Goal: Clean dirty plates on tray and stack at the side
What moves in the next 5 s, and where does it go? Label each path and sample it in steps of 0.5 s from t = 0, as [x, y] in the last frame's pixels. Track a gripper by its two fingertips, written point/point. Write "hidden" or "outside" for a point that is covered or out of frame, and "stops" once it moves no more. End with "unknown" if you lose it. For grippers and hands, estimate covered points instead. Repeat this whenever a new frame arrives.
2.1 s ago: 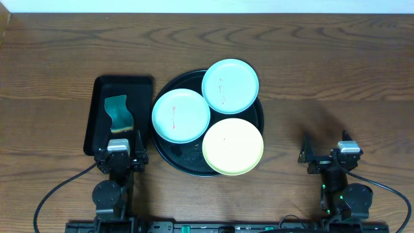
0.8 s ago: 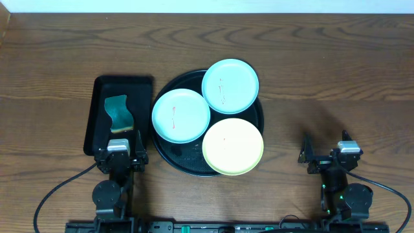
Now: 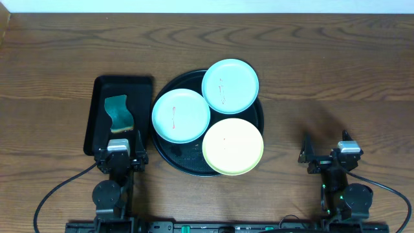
robot's left gripper: [111, 134]/[137, 132] [107, 134]/[134, 132] [93, 114]/[124, 111] [90, 89]/[120, 87] [111, 94]/[137, 92] [112, 97]/[136, 92] [79, 106]/[103, 95] [76, 108]/[100, 96] [76, 107]/[100, 95] [78, 108]/[102, 96] [89, 116]/[110, 106]
robot's right gripper: [306, 132]/[342, 131] [309, 129]/[346, 128] [320, 103]/[361, 102] [305, 76]/[341, 74] [288, 68]/[316, 69] [244, 85]/[259, 87] [215, 103]/[223, 103] [208, 111]/[214, 110] [209, 115]/[213, 115] [208, 115]/[208, 115] [208, 115]/[208, 115]

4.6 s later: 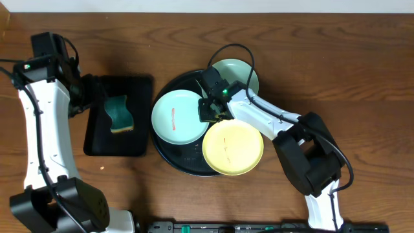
green and yellow sponge: [119, 114] [119, 114] [119, 114] [119, 114] [121, 114] [125, 114] [136, 108] [157, 113] [172, 119] [177, 120] [171, 120]
robot's left gripper: [79, 109]/[102, 98] [91, 116]/[112, 106] [108, 119]/[124, 114] [109, 119]/[124, 113] [123, 117]/[124, 117] [121, 119]/[122, 118] [124, 105]/[125, 104] [159, 110]/[161, 110] [173, 120]/[175, 120] [179, 120]/[180, 120] [166, 122]/[168, 122]

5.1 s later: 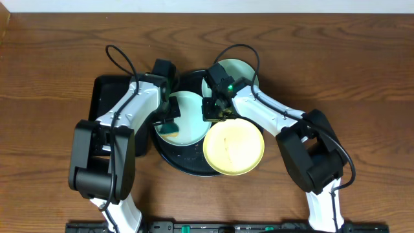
green and yellow sponge: [169, 120] [183, 112] [169, 120] [168, 115] [162, 107] [130, 94] [99, 102] [87, 106] stops
mint green plate: [183, 118] [182, 118] [183, 119] [183, 120] [183, 120] [182, 119] [180, 110] [161, 88] [127, 85] [119, 79] [117, 71]
robot's left gripper: [165, 122]/[167, 122] [182, 112]/[184, 112] [169, 122]/[171, 122] [181, 111]/[183, 111] [164, 110]/[166, 109] [113, 88]/[115, 88] [79, 100]/[81, 99] stops
robot's right gripper: [211, 116]/[211, 116] [211, 116]/[211, 116] [211, 116]/[211, 116] [211, 116]/[211, 116] [211, 116]/[211, 116] [209, 116]/[209, 116] [209, 107]/[209, 107] [187, 75]/[187, 75] [155, 70]/[155, 70] [145, 66]/[145, 66] [139, 50]/[139, 50]

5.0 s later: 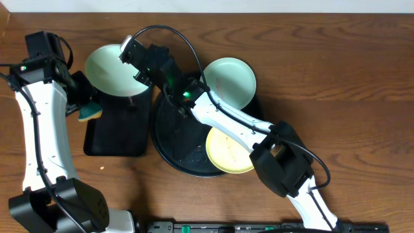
green and yellow sponge: [87, 106] [87, 106] [87, 106] [87, 106] [87, 106] [87, 106] [96, 103] [110, 99] stops
mint green plate: [117, 71] [121, 56] [168, 69] [238, 73] [296, 83] [300, 104] [297, 111] stops
yellow plate: [236, 144] [236, 144] [236, 144] [236, 144] [236, 144] [236, 144] [236, 144] [236, 144] [236, 144] [237, 144] [215, 142]
robot's left gripper: [80, 102]/[81, 101] [80, 102]/[81, 101] [80, 102]/[81, 101] [80, 102]/[81, 101] [80, 102]/[81, 101] [80, 102]/[81, 101] [80, 102]/[81, 101] [101, 93]/[103, 92] [107, 92]/[108, 91] stops
robot's right gripper: [139, 50]/[139, 50] [144, 37]/[144, 37] [176, 38]/[176, 38] [271, 52]/[271, 52] [342, 79]/[342, 79] [329, 106]/[329, 106] [323, 103]/[330, 104] [282, 107]/[292, 108] [259, 133]/[268, 132] [264, 136]/[264, 136] [245, 135]/[245, 135]

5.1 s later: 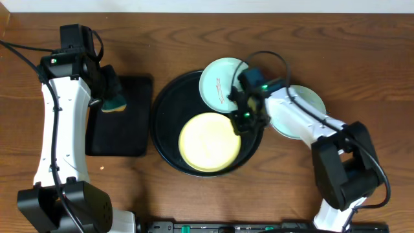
green and yellow sponge: [113, 98] [136, 104] [160, 110] [183, 131] [183, 135] [184, 130] [190, 137] [183, 134] [188, 133] [188, 136] [186, 136]
yellow plate: [210, 142] [200, 138] [190, 134] stops
robot's left gripper: [107, 92]/[108, 91] [110, 91]/[112, 91] [160, 106]/[161, 106] [184, 132]/[186, 131] [180, 135]/[182, 134] [192, 129]/[193, 129] [187, 137]/[188, 137] [183, 126]/[184, 126] [188, 141]/[189, 141] [180, 131]/[181, 131] [194, 139]/[195, 139]
robot's right gripper: [236, 131]/[236, 131] [217, 127]/[217, 127] stops

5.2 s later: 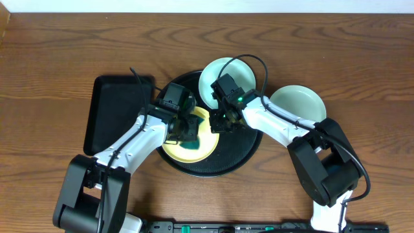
green and yellow sponge: [191, 133] [187, 140] [189, 136] [184, 134] [174, 123] [133, 111] [128, 113] stops
yellow plate: [190, 134] [190, 134] [190, 134] [190, 134] [191, 130] [193, 118] [198, 105] [195, 90] [194, 96] [204, 112] [265, 107]
robot's left gripper: [191, 132]/[192, 132] [182, 142]/[183, 142] [188, 130]/[190, 130] [189, 145]/[190, 144] [168, 105]/[169, 105] [127, 109]/[129, 108] [123, 110]/[125, 109] stops
robot's right gripper: [216, 127]/[216, 127] [216, 127]/[216, 127] [216, 127]/[216, 127] [216, 127]/[216, 127] [215, 127]/[215, 127] [221, 105]/[221, 105] [222, 94]/[222, 94] [210, 85]/[210, 85] [214, 95]/[214, 95] [229, 90]/[229, 90] [331, 89]/[331, 89]

